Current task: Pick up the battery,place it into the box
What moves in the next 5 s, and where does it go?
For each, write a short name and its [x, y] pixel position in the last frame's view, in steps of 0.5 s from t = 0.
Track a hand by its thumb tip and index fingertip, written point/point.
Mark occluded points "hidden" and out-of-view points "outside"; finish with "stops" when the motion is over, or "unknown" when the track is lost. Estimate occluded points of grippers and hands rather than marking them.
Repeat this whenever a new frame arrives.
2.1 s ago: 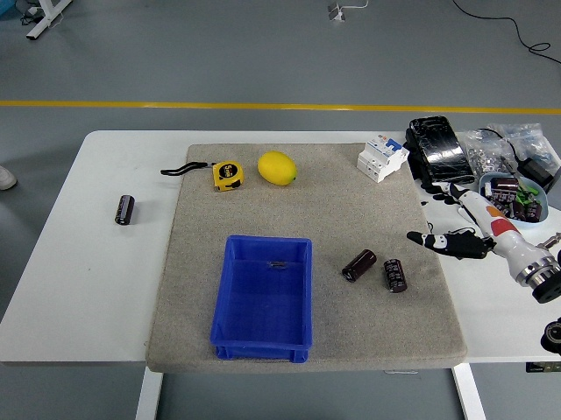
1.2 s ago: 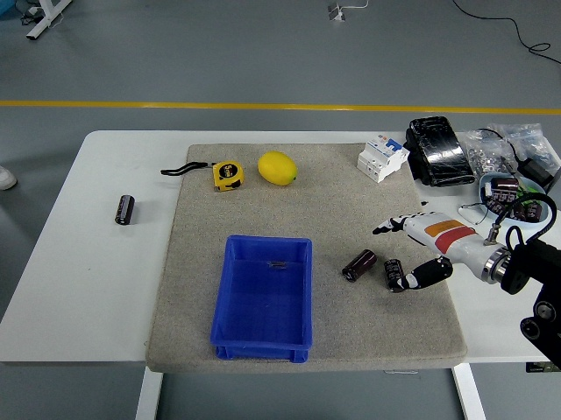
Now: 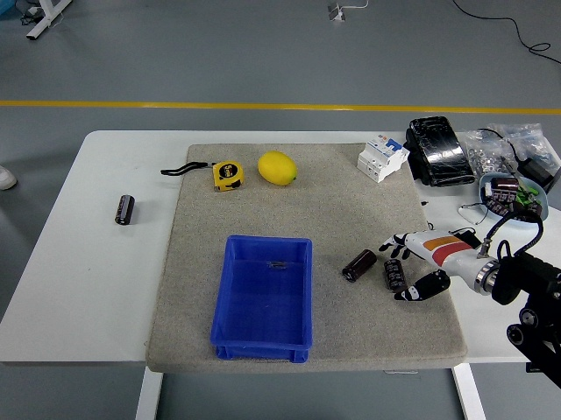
black cylindrical battery with white print: [395, 276] [395, 276] [395, 274] [381, 265] [332, 269] [268, 299] [266, 320] [269, 324] [258, 326] [269, 324] [264, 325]
white and black robot hand: [394, 297]/[380, 249] [394, 296]/[381, 256] [393, 292]/[383, 258] [380, 283]/[367, 250] [334, 287]/[316, 254] [274, 318]/[245, 282] [259, 318]/[223, 250] [310, 265]/[302, 192] [352, 260]/[359, 198] [342, 278]/[350, 221] [341, 283]/[350, 230]

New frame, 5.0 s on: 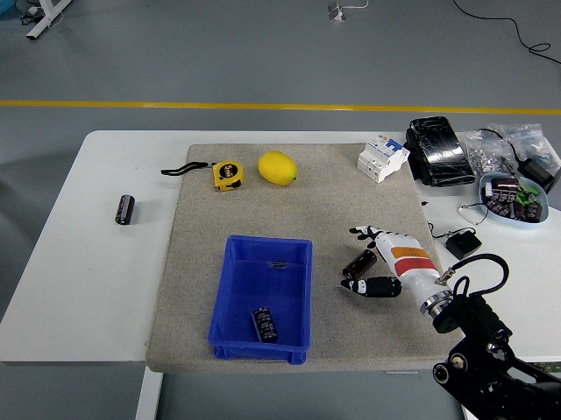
dark brown cylindrical battery: [359, 265] [360, 265] [360, 266] [364, 262] [365, 238] [304, 258] [281, 296] [286, 300] stops
white and black robot hand: [341, 283]/[350, 230] [342, 284]/[351, 235] [345, 281]/[353, 237] [348, 274]/[356, 235] [349, 249]/[358, 213] [292, 274]/[292, 225] [271, 309]/[262, 252] [286, 289]/[281, 231] [319, 234]/[330, 180] [408, 190]/[430, 167] [498, 204]/[474, 174]

